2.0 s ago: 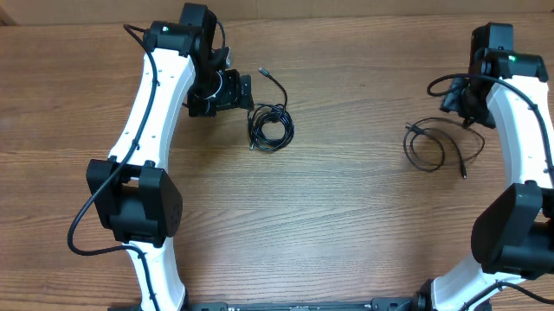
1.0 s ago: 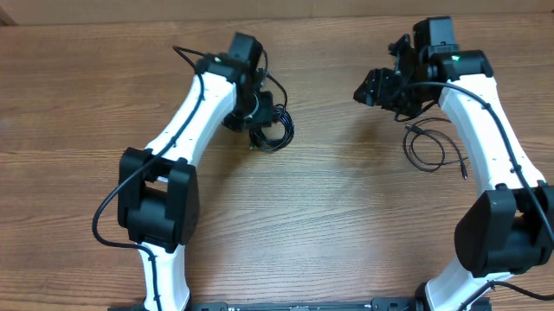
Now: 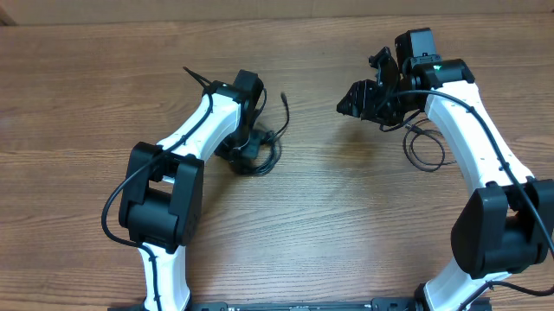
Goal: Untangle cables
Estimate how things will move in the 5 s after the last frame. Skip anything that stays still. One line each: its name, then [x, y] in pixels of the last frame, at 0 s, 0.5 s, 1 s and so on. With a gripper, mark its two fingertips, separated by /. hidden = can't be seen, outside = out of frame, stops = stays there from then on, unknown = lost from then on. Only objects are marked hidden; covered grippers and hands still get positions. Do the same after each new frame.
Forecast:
tightly coiled black cable: [256, 151] [242, 157] [240, 157] [240, 157] [241, 155] [242, 153] [243, 151] stops
robot's left gripper: [235, 158]/[237, 159] [214, 139]/[225, 143] [232, 140]/[242, 139] [237, 152]/[238, 152] [243, 148]/[244, 148] [243, 153]/[244, 153] [245, 154]/[246, 154] [248, 156]/[249, 156] [249, 157]/[250, 157] [244, 146]/[245, 146] [247, 158]/[251, 157]
robot's right gripper: [340, 110]/[359, 115] [317, 128]/[333, 132] [281, 132]/[292, 135] [278, 130]/[280, 131] [279, 150]/[282, 151] [273, 138]/[281, 142] [274, 125]/[282, 129] [272, 147]/[278, 149] [270, 171]/[273, 173] [270, 160]/[278, 164] [265, 158]/[272, 161]

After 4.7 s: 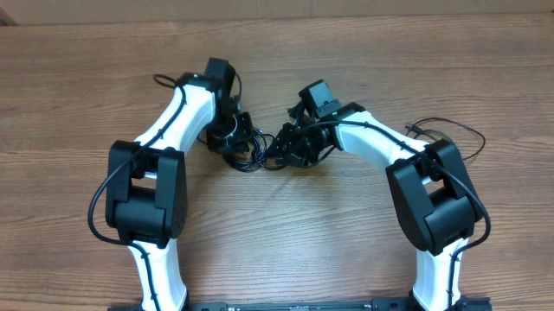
robot's left gripper: [245, 150]/[248, 149] [247, 160]/[250, 159] [248, 164]/[249, 164] [249, 164]/[250, 164] [249, 164]/[250, 164] [249, 164]/[249, 164] [252, 162]/[252, 162] [250, 158]/[251, 158] [248, 162]/[259, 156] [254, 159]/[259, 156] [254, 161]/[257, 159]
robot's right gripper: [267, 157]/[276, 161] [264, 160]/[270, 163] [263, 159]/[268, 163] [263, 162]/[269, 166] [260, 161]/[264, 165] [267, 165]/[267, 165] stops

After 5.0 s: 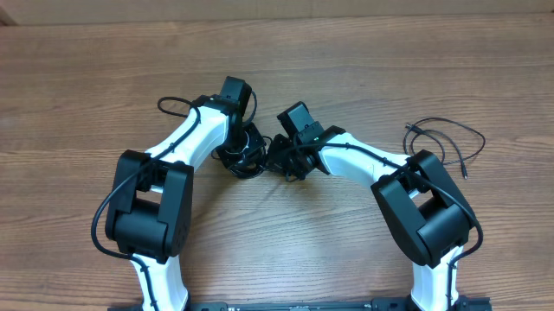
robot's left gripper: [254, 161]/[257, 159] [256, 163]/[260, 160] [257, 165]/[265, 160] [261, 163]/[268, 157] [264, 161]/[268, 157] [267, 157]/[267, 156] [267, 137]/[267, 137] [256, 154]/[259, 150] [263, 161]/[268, 157] [263, 164]/[266, 162] [253, 161]/[259, 158]

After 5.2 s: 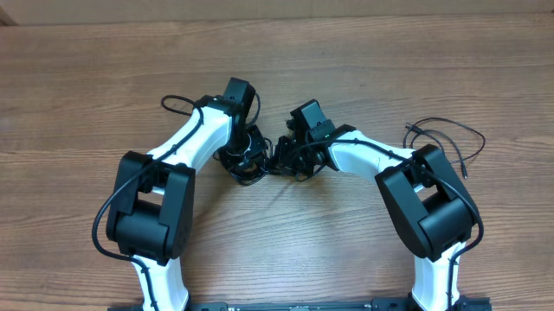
robot's left gripper: [252, 164]/[259, 160] [254, 162]/[261, 158] [258, 160]/[262, 158] [261, 159]/[261, 159] [263, 151]/[264, 151] [267, 140]/[267, 140] [258, 163]/[263, 159] [257, 161]/[262, 158] [261, 159]/[262, 159] [255, 147]/[255, 146] [244, 155]/[259, 146]

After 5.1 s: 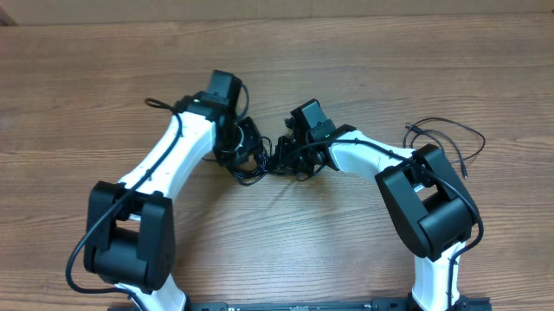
robot's left gripper: [249, 156]/[260, 150] [254, 165]/[260, 162] [254, 159]/[259, 157] [260, 158]/[260, 158] [261, 138]/[261, 138] [246, 154]/[258, 147] [257, 165]/[264, 162] [258, 161]/[259, 161] [259, 153]/[259, 153] [263, 142]/[264, 142] [261, 133]/[261, 133]

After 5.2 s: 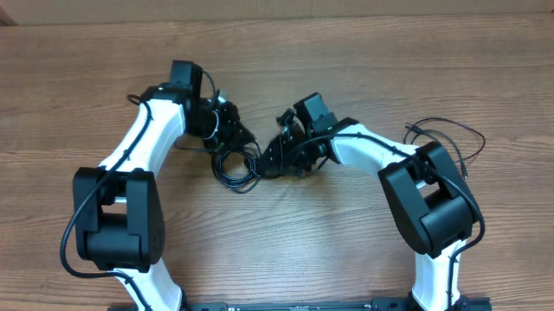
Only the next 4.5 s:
tightly coiled black cable: [237, 167] [238, 166] [242, 161] [247, 155] [248, 155] [249, 155] [250, 154] [254, 152] [271, 144] [274, 144]
robot's left gripper: [253, 138]/[253, 138] [211, 176]/[213, 175] [223, 148]/[223, 148] [224, 147]/[228, 145] [227, 154]/[231, 152] [229, 161]/[231, 161] [229, 161]/[231, 161] [230, 161]/[231, 160] [231, 162]/[231, 162] [244, 153]/[248, 150]
robot's right gripper: [259, 166]/[268, 168] [262, 182]/[270, 183] [252, 196]/[263, 197] [243, 165]/[254, 165] [245, 158]/[257, 158] [243, 159]/[252, 159] [249, 163]/[255, 163] [259, 157]/[259, 157] [282, 136]/[282, 137] [280, 141]/[280, 141]

